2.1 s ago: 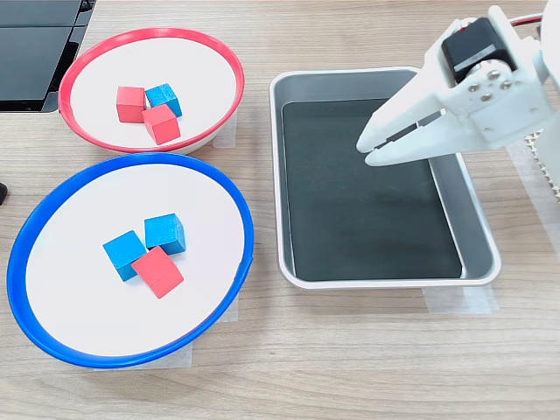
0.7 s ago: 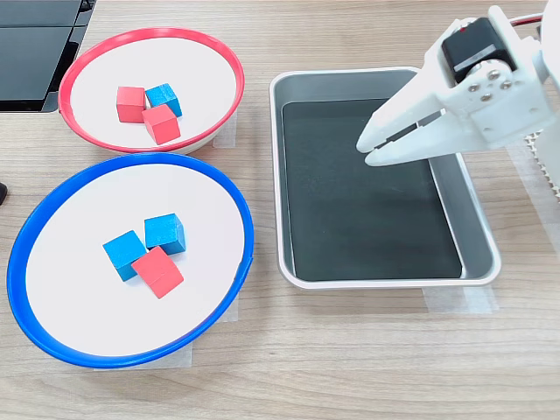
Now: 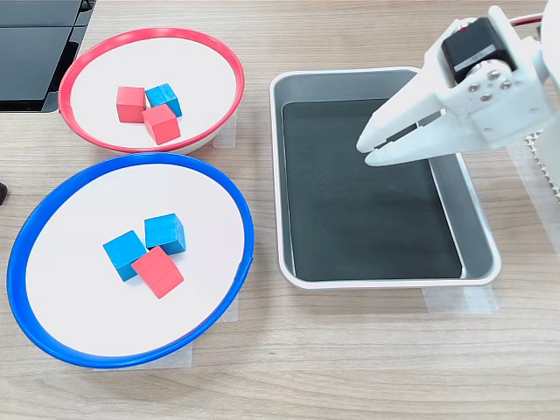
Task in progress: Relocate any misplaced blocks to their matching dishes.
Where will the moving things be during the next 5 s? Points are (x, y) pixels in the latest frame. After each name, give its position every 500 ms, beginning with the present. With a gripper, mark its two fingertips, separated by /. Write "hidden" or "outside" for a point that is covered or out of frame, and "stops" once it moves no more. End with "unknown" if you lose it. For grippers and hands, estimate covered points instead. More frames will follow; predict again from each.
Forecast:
gripper: (367, 110)/(367, 110) (367, 110)/(367, 110) (367, 110)/(367, 110) (367, 112)/(367, 112) (292, 60)/(292, 60) (216, 105)/(223, 103) (152, 174)/(176, 164) (161, 233)/(191, 215) (164, 245)/(192, 226) (172, 253)/(199, 234) (164, 262)/(181, 249)

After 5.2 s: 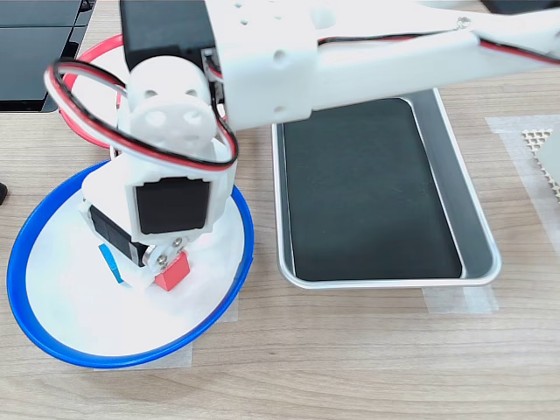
red cube: (166, 266) (146, 171) (154, 139) (162, 107) (138, 106) (134, 121) (134, 126) stops
red cube: hidden hidden hidden (161, 124) (161, 124) (167, 122) (172, 120) (175, 119) stops
gripper: (164, 261)/(167, 259) (138, 173)/(139, 172) (170, 76)/(171, 75) (166, 104)/(167, 104) (127, 103)/(128, 103) (128, 104)/(141, 104) (134, 105)/(154, 104) (171, 71)/(189, 68) (176, 65)/(196, 62) (168, 83)/(187, 79) (171, 92)/(188, 88)

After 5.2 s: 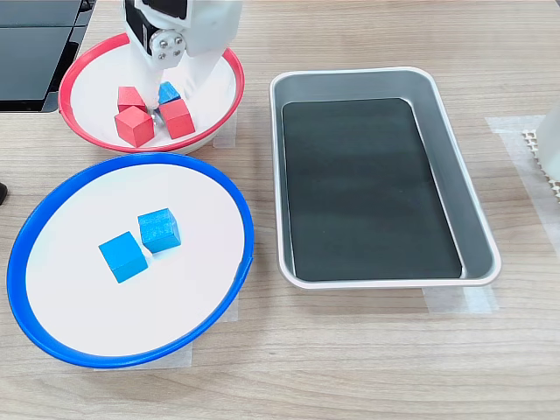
blue cube: (167, 100) (167, 100) (170, 96) (169, 97) (167, 89) (151, 84) (149, 182) (174, 249) (173, 270) (161, 265) (159, 263)
red cube: (131, 104) (131, 104) (134, 96) (132, 94) (132, 93) (134, 94) hidden hidden hidden hidden hidden
gripper: (173, 96)/(189, 92) (175, 105)/(191, 100) (172, 98)/(187, 94) (169, 97)/(181, 93) (170, 98)/(171, 98) (135, 62)/(136, 62) (112, 181)/(113, 181) (170, 245)/(171, 244) (172, 260)/(173, 260) (155, 260)/(161, 255) (145, 224)/(162, 214)

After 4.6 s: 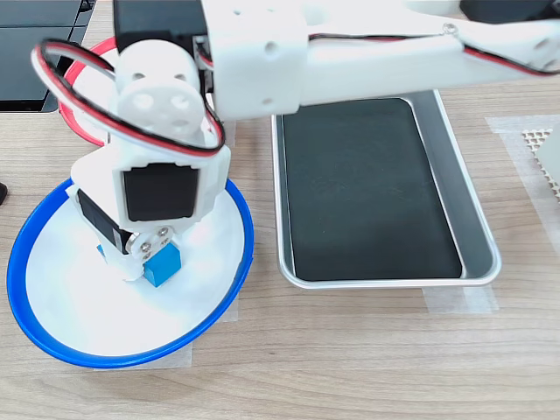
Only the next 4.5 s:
gripper: (154, 254)/(163, 248) (140, 215)/(159, 204) (173, 89)/(175, 88) (260, 35)/(260, 35) (334, 51)/(334, 51) (362, 95)/(362, 95) (368, 106)/(368, 106) stops

